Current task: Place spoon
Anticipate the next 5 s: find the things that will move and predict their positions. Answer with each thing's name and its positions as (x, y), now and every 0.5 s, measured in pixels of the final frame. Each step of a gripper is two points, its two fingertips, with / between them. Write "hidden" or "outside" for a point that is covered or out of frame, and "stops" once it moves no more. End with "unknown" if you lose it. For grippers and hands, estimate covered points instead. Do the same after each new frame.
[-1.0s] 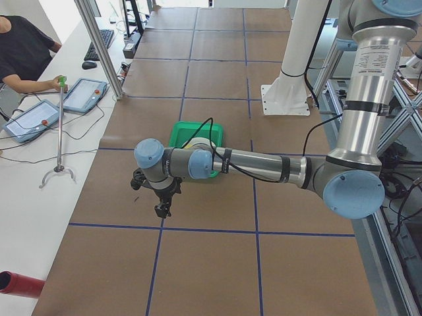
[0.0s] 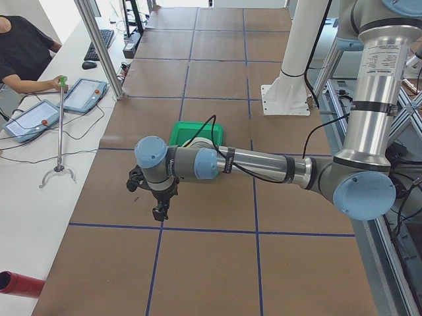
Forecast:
robot gripper: (159, 221)/(163, 219) (170, 199)/(173, 196) (181, 177)/(183, 174) (192, 155)/(194, 152) (195, 151)/(196, 149) (193, 150)/(193, 147) (192, 151)/(192, 147) (193, 152)/(194, 149) (194, 151)/(195, 148) (195, 148)/(196, 145) (196, 144)/(196, 142)

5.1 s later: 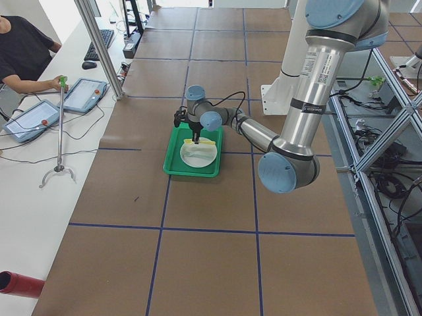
yellow spoon: (199, 142) (199, 137) (199, 133) stops
robot gripper: (196, 144)/(196, 142) (196, 139)/(196, 137) (195, 135)/(196, 133) (192, 133)/(193, 131) (188, 133)/(189, 130) (179, 131)/(180, 128) (164, 161)/(166, 158) (152, 199)/(155, 197) (151, 221)/(154, 219) (158, 231)/(160, 228) (163, 238)/(166, 236)

